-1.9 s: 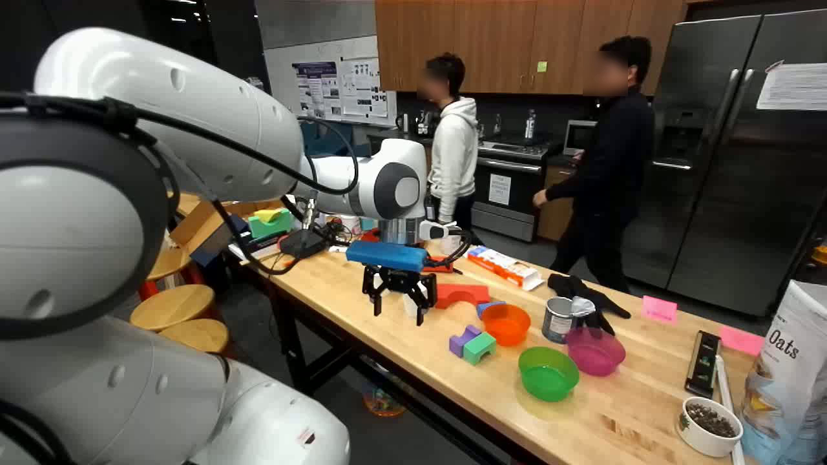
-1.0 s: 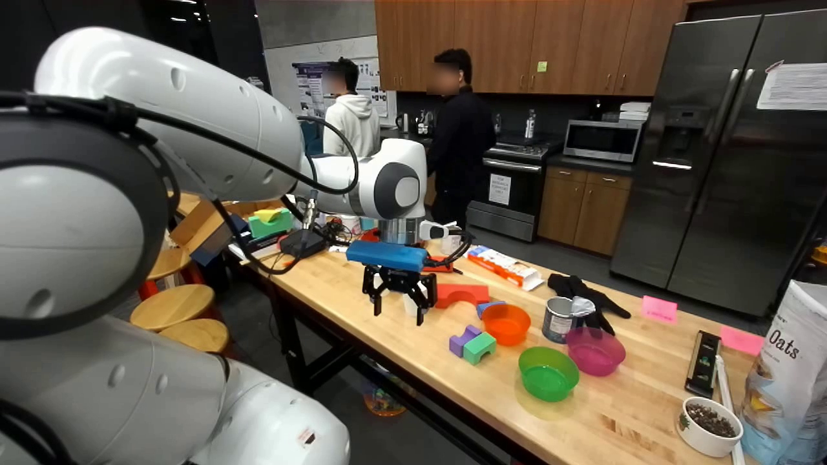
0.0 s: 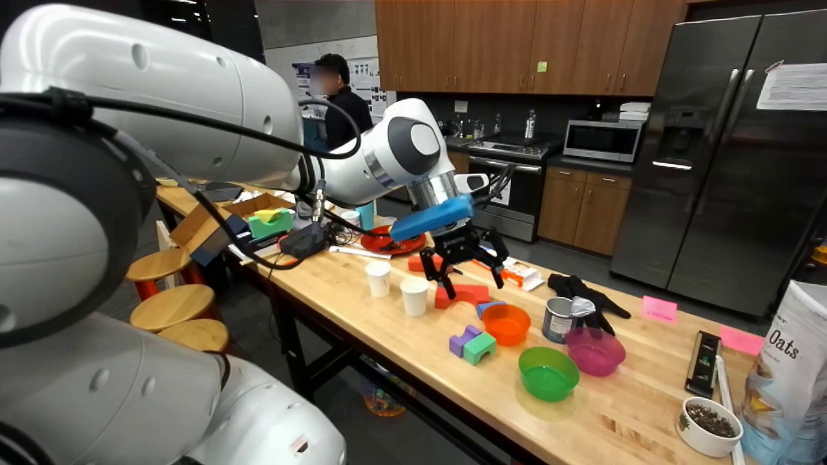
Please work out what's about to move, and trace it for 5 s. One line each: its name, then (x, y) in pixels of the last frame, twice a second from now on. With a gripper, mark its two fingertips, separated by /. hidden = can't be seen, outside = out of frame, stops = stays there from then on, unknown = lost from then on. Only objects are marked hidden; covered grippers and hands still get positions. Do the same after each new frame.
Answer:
gripper: (500, 290)/(456, 300) (516, 282)/(473, 291) (510, 286)/(470, 294) (510, 283)/(471, 292) (541, 225)/(503, 246) (570, 179)/(537, 207) (557, 184)/(531, 206) (527, 206)/(506, 222) (476, 230)/(455, 239) (448, 249)/(426, 251) (443, 251)/(422, 250)

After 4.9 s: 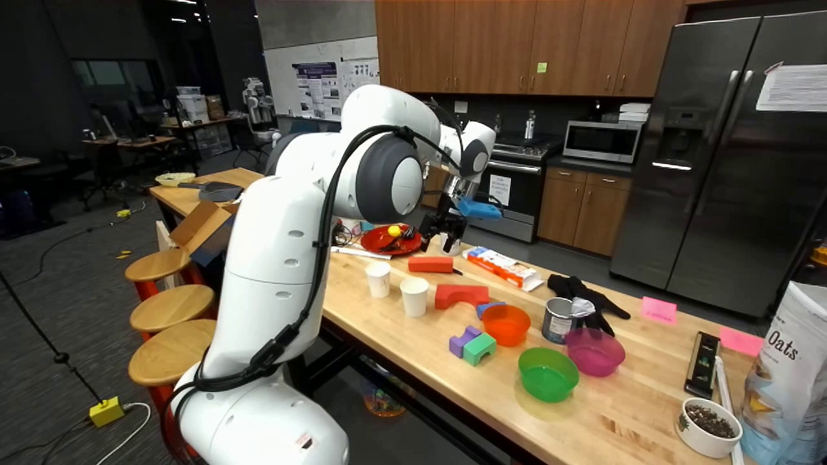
gripper: (445, 253)/(424, 252) (443, 249)/(421, 248) (443, 250)/(421, 248) (453, 264)/(434, 261) (452, 268)/(435, 264) (456, 266)/(438, 263) (463, 263)/(445, 265) (470, 256)/(456, 264) (472, 246)/(467, 259) (463, 249)/(462, 264) (453, 257)/(455, 270)

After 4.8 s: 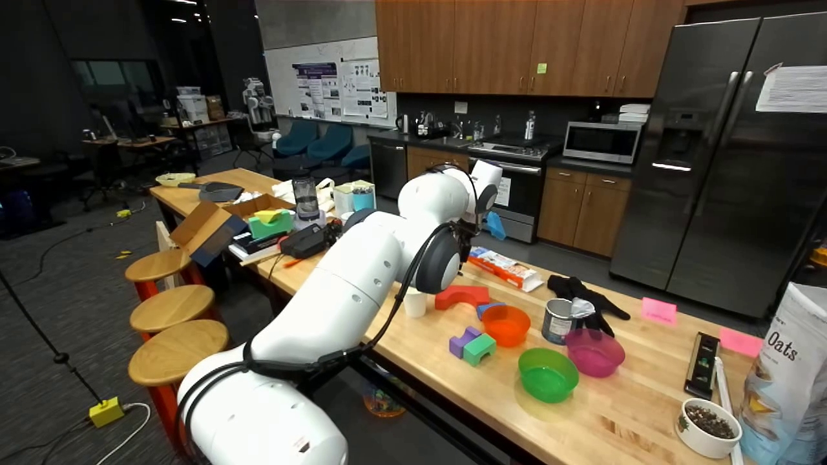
gripper: (457, 254)/(458, 268) (449, 258)/(453, 271) (448, 255)/(453, 268) (448, 256)/(455, 269) (451, 252)/(460, 267) (446, 257)/(456, 272) (444, 260)/(452, 273) (444, 263)/(449, 270) (444, 261)/(447, 269) (460, 249)/(461, 256) (469, 238)/(466, 243)

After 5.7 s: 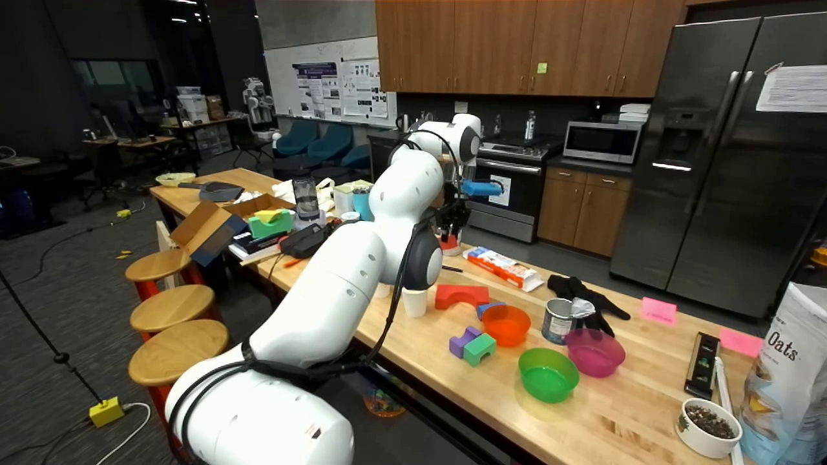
red rectangular foam block: (437, 240) (431, 228) (426, 215) hidden hidden hidden hidden hidden hidden hidden hidden
gripper: (453, 241)/(445, 242) (443, 241)/(431, 238) (425, 233)/(411, 226) (416, 229)/(402, 220) (411, 230)/(398, 220) (412, 230)/(398, 220) (415, 233)/(401, 225) (426, 249)/(413, 240) (438, 270)/(425, 258) (442, 270)/(418, 248) (444, 266)/(419, 244)

